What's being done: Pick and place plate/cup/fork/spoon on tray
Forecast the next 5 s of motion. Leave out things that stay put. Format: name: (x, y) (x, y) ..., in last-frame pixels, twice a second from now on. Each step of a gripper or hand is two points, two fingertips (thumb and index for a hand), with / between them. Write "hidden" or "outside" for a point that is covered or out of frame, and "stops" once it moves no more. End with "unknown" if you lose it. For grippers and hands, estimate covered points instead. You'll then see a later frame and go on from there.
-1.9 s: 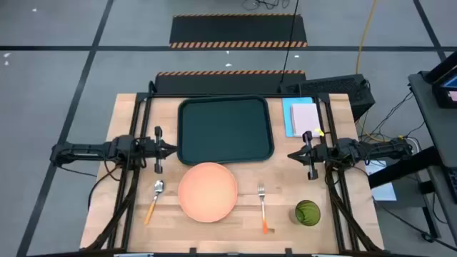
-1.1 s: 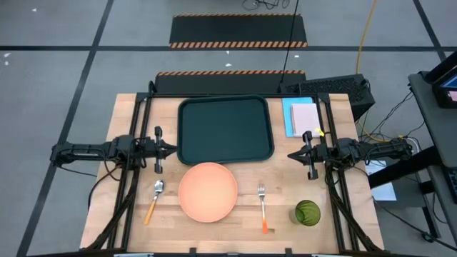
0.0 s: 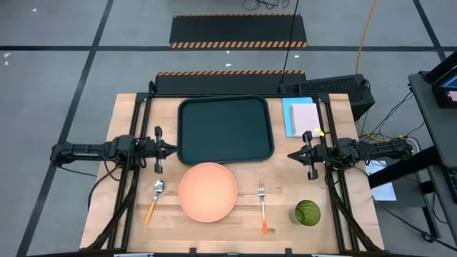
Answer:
robot's left gripper: (181, 149)/(181, 149) (181, 149)/(181, 149) (181, 149)/(181, 149) (181, 149)/(181, 149) (180, 148)/(180, 148) (180, 146)/(180, 146) (180, 145)/(180, 146) (180, 145)/(180, 145) (173, 141)/(173, 141) (186, 154)/(186, 155) (210, 191)/(210, 192)
robot's right gripper: (288, 156)/(288, 156) (288, 156)/(288, 156) (288, 156)/(288, 156) (288, 156)/(288, 156) (289, 156)/(289, 156) (290, 154)/(290, 154) (298, 147)/(298, 147) (290, 145)/(290, 145) (275, 158)/(275, 158) (275, 176)/(275, 176) (279, 200)/(279, 200)

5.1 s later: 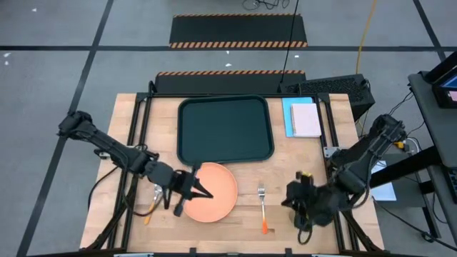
green cup: (306, 213) (306, 213) (306, 213) (306, 213) (306, 213) (306, 212) (304, 205) (295, 188) (282, 165) (269, 139) (255, 114)
robot's left gripper: (213, 197)/(213, 197) (212, 206)/(212, 206) (210, 209)/(210, 210) (210, 210)/(209, 210) (210, 210)/(209, 210) (210, 210)/(209, 210) (210, 208)/(210, 209) (216, 197)/(215, 198) (214, 190)/(213, 191) (213, 190)/(213, 190) (210, 177)/(210, 178)
robot's right gripper: (282, 206)/(282, 206) (300, 238)/(300, 238) (307, 239)/(308, 230) (307, 232)/(307, 224) (307, 231)/(307, 224) (308, 228)/(308, 219) (307, 220)/(307, 219) (299, 197)/(299, 197) (282, 174)/(282, 174) (272, 143)/(272, 143) (255, 113)/(255, 112)

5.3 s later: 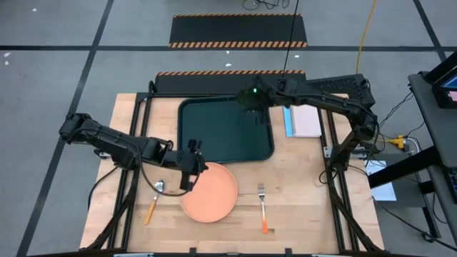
green cup: (248, 100) (256, 96) (261, 96) (266, 96) (269, 96) stops
dark green tray: (225, 130) (225, 130) (226, 130) (232, 129) stops
human hand: outside (261, 246)/(289, 246) (265, 246)/(296, 247) (268, 249)/(300, 250) (271, 248)/(303, 250) (274, 244)/(304, 248) (274, 243)/(303, 244) (273, 243)/(302, 240) outside outside outside
robot's left gripper: (208, 167)/(208, 167) (205, 161)/(205, 161) (205, 161)/(205, 161) (205, 161)/(205, 161) (208, 161)/(208, 161) (210, 160)/(210, 161) (210, 161)/(210, 161) (210, 161)/(210, 161) (210, 161)/(210, 161) (217, 187)/(217, 187) (218, 212)/(217, 213)
robot's right gripper: (252, 102)/(252, 102) (257, 96)/(257, 96) (265, 97)/(265, 97) (271, 99)/(271, 99) (269, 100)/(269, 100) (272, 100)/(272, 100) (269, 99)/(269, 97) (267, 96)/(268, 90) (261, 101)/(265, 92) (256, 155)/(257, 144) (258, 168)/(258, 157)

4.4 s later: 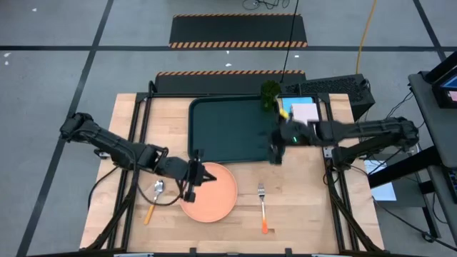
peach plate: (208, 192) (208, 192) (208, 192) (208, 192) (208, 192) (208, 192) (213, 194) (220, 197) (216, 195) (213, 192) (213, 193)
robot's left gripper: (217, 180)/(217, 180) (217, 208)/(217, 208) (220, 218)/(218, 228) (211, 221)/(209, 232) (207, 222)/(205, 234) (210, 215)/(209, 225) (215, 224)/(215, 225) (218, 226)/(218, 226) (212, 225)/(212, 225) (208, 217)/(207, 223) (204, 216)/(203, 223)
robot's right gripper: (256, 144)/(258, 133) (258, 168)/(258, 157) (260, 171)/(259, 160) (260, 171)/(259, 160) (259, 172)/(259, 161) (260, 175)/(260, 165) stops

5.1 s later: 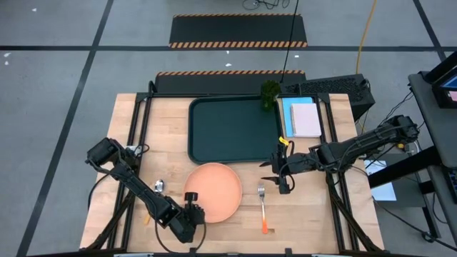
peach plate: (213, 193) (219, 198) (225, 198) (235, 173) (243, 146) (243, 136) (242, 128) stops
robot's left gripper: (203, 214)/(202, 221) (206, 222)/(206, 222) (213, 226)/(213, 226) (225, 202)/(225, 202) (239, 170)/(239, 170) (240, 154)/(240, 154) (242, 149)/(242, 149) (242, 147)/(242, 149) (243, 147)/(243, 153) (241, 177)/(241, 184) (218, 175)/(218, 181)
robot's right gripper: (260, 177)/(259, 166) (260, 177)/(259, 166) (260, 177)/(259, 166) (264, 170)/(264, 159) (269, 167)/(270, 155) (270, 166)/(271, 155) (270, 167)/(271, 155) (270, 167)/(271, 155) (270, 167)/(272, 155) (271, 164)/(273, 153) (266, 171)/(270, 163)

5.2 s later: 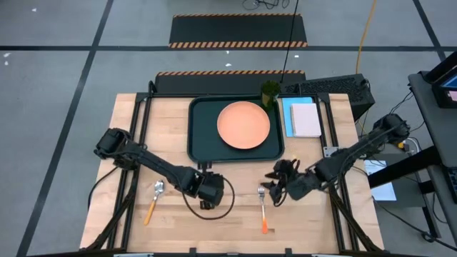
fork with orange handle: (263, 208) (263, 208) hidden (263, 208) (263, 208) (264, 193) (255, 172) (245, 167) (239, 166) stops
robot's left gripper: (215, 180)/(215, 186) (213, 191)/(213, 197) (215, 197)/(214, 204) (215, 197)/(215, 204) (217, 193)/(217, 200) (220, 181)/(220, 188) (225, 176)/(225, 183) (234, 174)/(236, 181) (239, 171)/(242, 177) (242, 170)/(245, 177) (246, 167)/(249, 176)
robot's right gripper: (261, 183)/(265, 176) (253, 209)/(258, 203) (259, 211)/(265, 207) (259, 205)/(264, 201) (262, 198)/(266, 196) (261, 186)/(261, 185) (254, 167)/(254, 167) (242, 163)/(242, 163) (240, 164)/(240, 164) stops

